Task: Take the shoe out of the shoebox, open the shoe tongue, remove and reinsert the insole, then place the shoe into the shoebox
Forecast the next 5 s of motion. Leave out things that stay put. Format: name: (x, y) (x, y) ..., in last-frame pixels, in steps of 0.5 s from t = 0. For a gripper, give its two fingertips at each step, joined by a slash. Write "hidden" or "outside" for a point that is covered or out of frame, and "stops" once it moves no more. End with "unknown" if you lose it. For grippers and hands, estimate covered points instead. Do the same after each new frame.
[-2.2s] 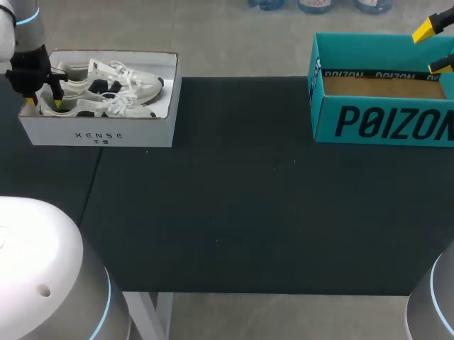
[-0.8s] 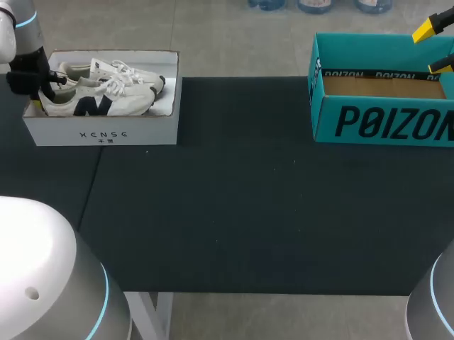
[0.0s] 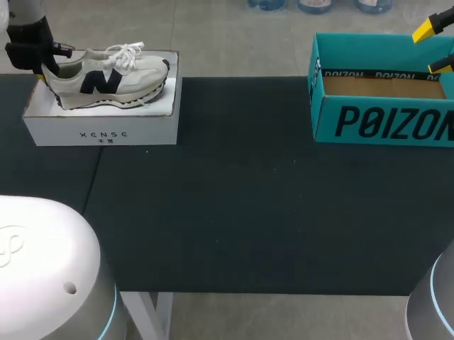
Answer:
white sneaker with black logo: (108, 79) (123, 87) (122, 88) (129, 94) (179, 123) (226, 154) (242, 181) (244, 187) stops
black insole: hidden hidden hidden hidden (179, 130) (226, 157) (242, 183) (244, 189) stops
left gripper: (45, 84)/(50, 82) (57, 86)/(62, 84) (55, 87)/(60, 86) (62, 96)/(67, 94) (113, 127)/(118, 125) (162, 160)/(167, 159) (179, 184)/(184, 183) (182, 189)/(190, 187) (173, 177)/(206, 173) (165, 170)/(209, 164) (167, 163)/(209, 150)

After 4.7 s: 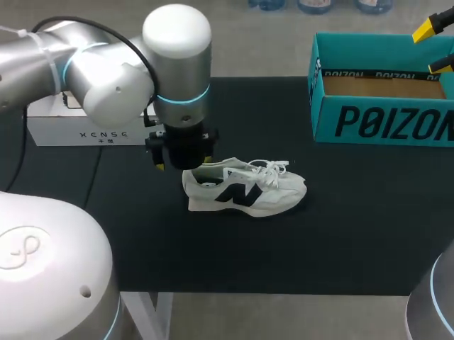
left gripper: (162, 171)/(207, 164) (170, 158)/(211, 142) (167, 149)/(196, 120) (161, 149)/(187, 114) (170, 160)/(191, 124) (167, 165)/(180, 132) (169, 168)/(175, 137) (172, 176)/(175, 145) (175, 186)/(175, 155) (179, 192)/(178, 161) (185, 195)/(183, 164)

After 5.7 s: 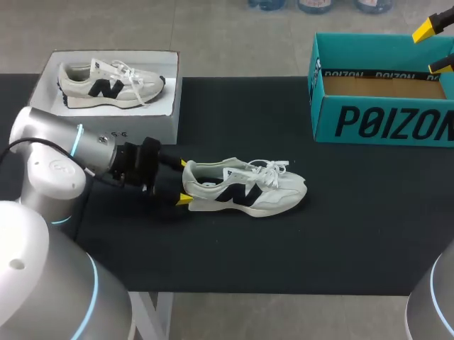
left gripper: (194, 199)/(191, 168) (198, 199)/(195, 168) (201, 198)/(198, 169) stops
right gripper: (414, 40)/(430, 70) (414, 40)/(430, 70) (414, 40)/(430, 70) (414, 40)/(430, 70) (381, 55)/(404, 84) (327, 81)/(362, 107) (281, 118)/(321, 137) (266, 130)/(308, 144) (229, 137)/(274, 139) (205, 156)/(248, 151) (205, 170)/(246, 159)

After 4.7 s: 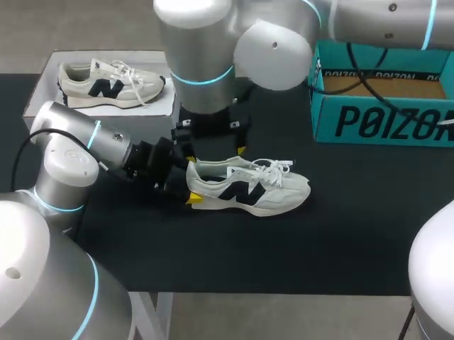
right gripper: (195, 163)/(238, 155) (207, 170)/(248, 160) (215, 171)/(255, 162) (220, 176)/(259, 167) (222, 178)/(259, 168) (227, 173)/(263, 162) (235, 168)/(261, 161) (244, 166)/(252, 164) (256, 162)/(261, 161) (269, 157)/(273, 156) (291, 166)/(295, 166)

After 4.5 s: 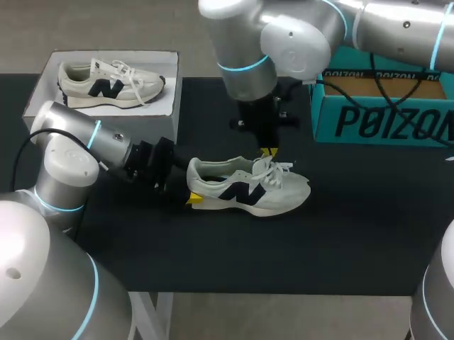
right gripper: (269, 157)/(273, 156) (291, 166)/(295, 166) (292, 169)/(299, 171) (259, 153)/(285, 155) (232, 140)/(271, 141) (230, 139)/(258, 136) (228, 141)/(245, 138) (227, 144)/(232, 140) (228, 157)/(231, 152) (230, 172)/(232, 166) (230, 181)/(232, 174)

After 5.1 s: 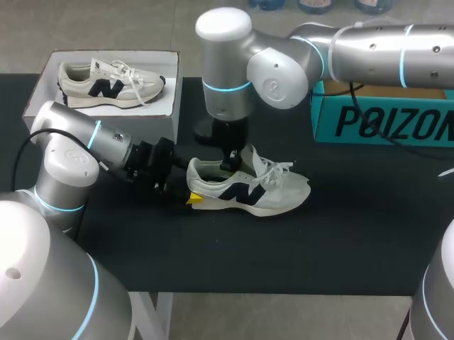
black insole: (248, 189) (248, 189) (248, 189) (248, 189) (250, 190) (250, 185) (251, 180) (253, 171) (236, 160) (218, 142) (211, 106)
right gripper: (230, 183)/(232, 176) (233, 185)/(235, 178) (235, 186)/(237, 179) (237, 189)/(238, 183) (240, 189)/(240, 186) (243, 180)/(244, 177) (246, 171)/(248, 168) (253, 162)/(254, 159) (240, 154)/(241, 151) (220, 134)/(222, 131) (216, 102)/(219, 99)

